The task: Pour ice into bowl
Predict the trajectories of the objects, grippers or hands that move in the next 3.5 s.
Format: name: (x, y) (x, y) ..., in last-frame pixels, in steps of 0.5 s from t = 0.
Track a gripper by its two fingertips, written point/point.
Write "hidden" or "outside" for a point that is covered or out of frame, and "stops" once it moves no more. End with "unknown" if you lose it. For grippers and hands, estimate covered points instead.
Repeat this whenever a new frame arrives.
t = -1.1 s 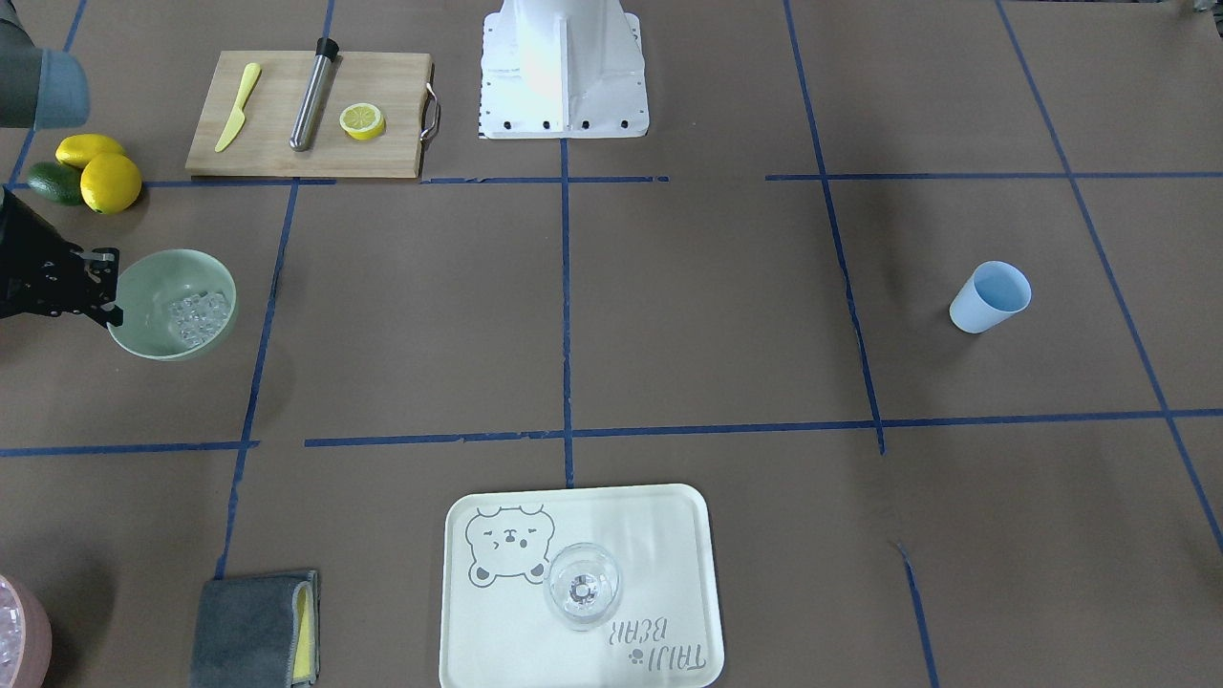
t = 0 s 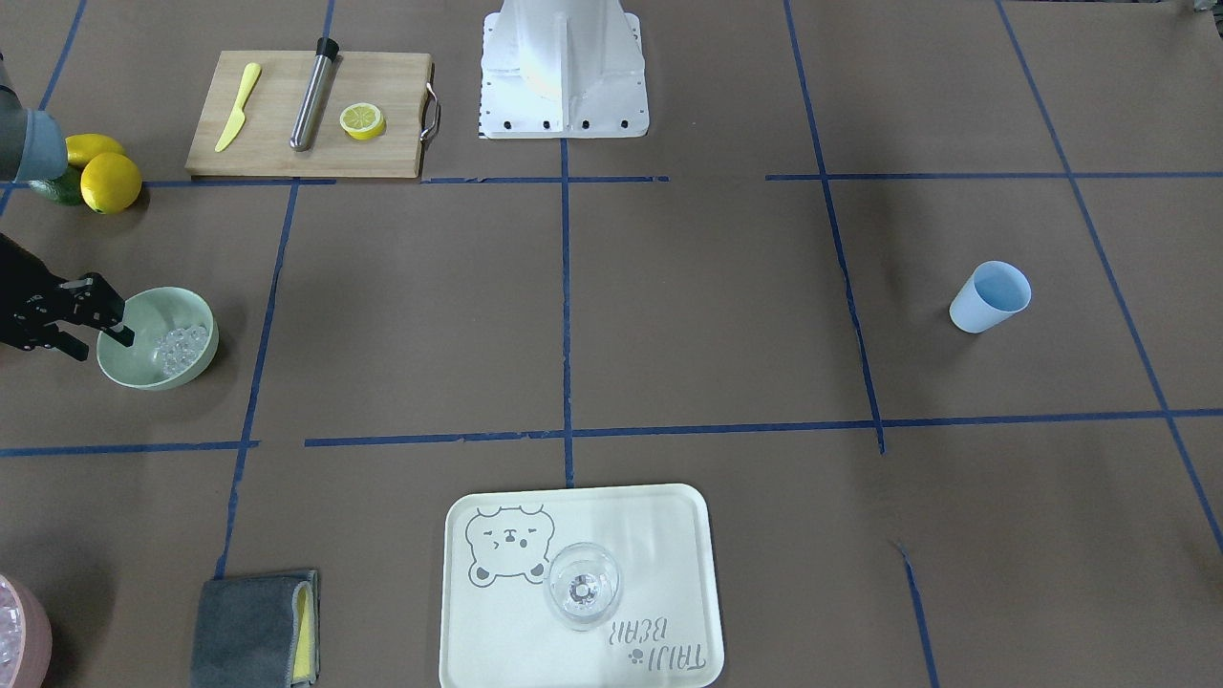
robot's right gripper: (128, 346)/(89, 358) (84, 343)/(12, 361) outside outside outside outside outside outside

